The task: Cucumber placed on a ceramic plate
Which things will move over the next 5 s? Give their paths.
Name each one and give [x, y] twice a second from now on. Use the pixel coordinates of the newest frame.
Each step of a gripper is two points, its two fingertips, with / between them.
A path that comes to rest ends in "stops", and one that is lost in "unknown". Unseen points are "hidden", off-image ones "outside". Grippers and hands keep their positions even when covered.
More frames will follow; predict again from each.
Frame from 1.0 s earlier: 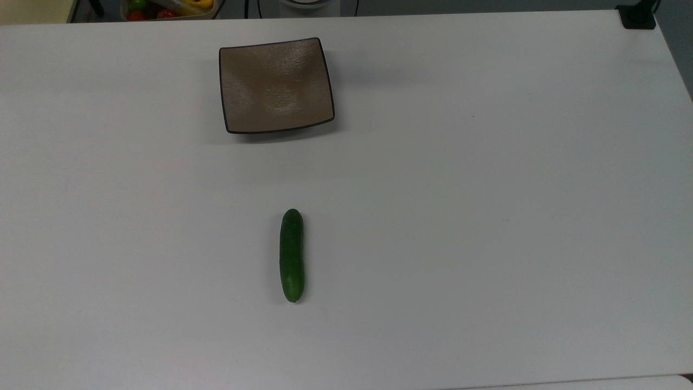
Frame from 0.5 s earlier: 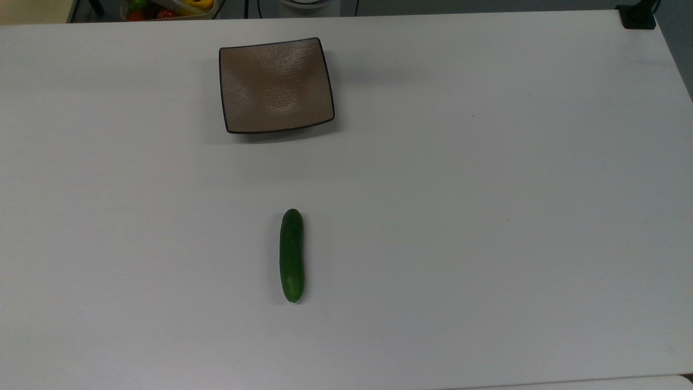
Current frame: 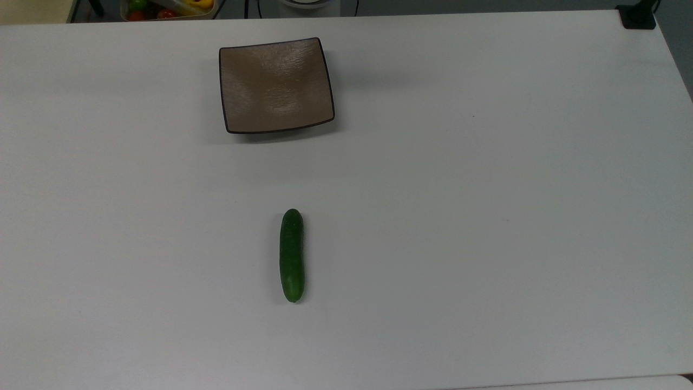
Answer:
green cucumber: [291, 256] [291, 256] [291, 256] [291, 256] [291, 256] [290, 256] [287, 256] [282, 239] [277, 161] [286, 68] [292, 53]
black two-finger gripper: outside [259, 65]/[327, 58] [254, 143]/[319, 139] [252, 203]/[313, 202] [251, 236]/[309, 237] [258, 252]/[307, 252] [274, 258]/[302, 258] [267, 243]/[297, 243] [261, 165]/[294, 165] [271, 69]/[303, 66] [277, 50]/[306, 46]

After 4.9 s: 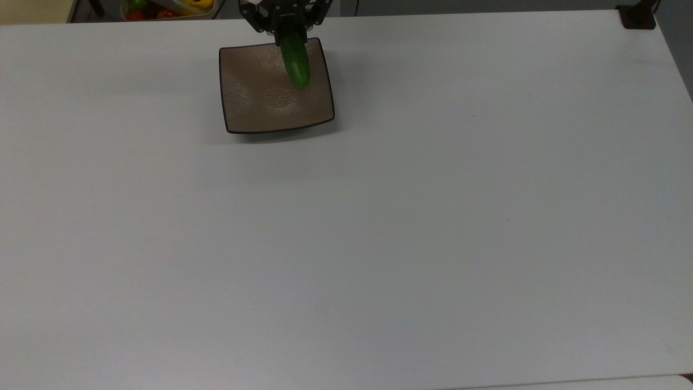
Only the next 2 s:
green cucumber: [292, 49] [288, 74] [287, 88] stops
black two-finger gripper: [277, 46]/[306, 42] [275, 71]/[301, 68] [274, 85]/[300, 82] [256, 71]/[306, 69] outside

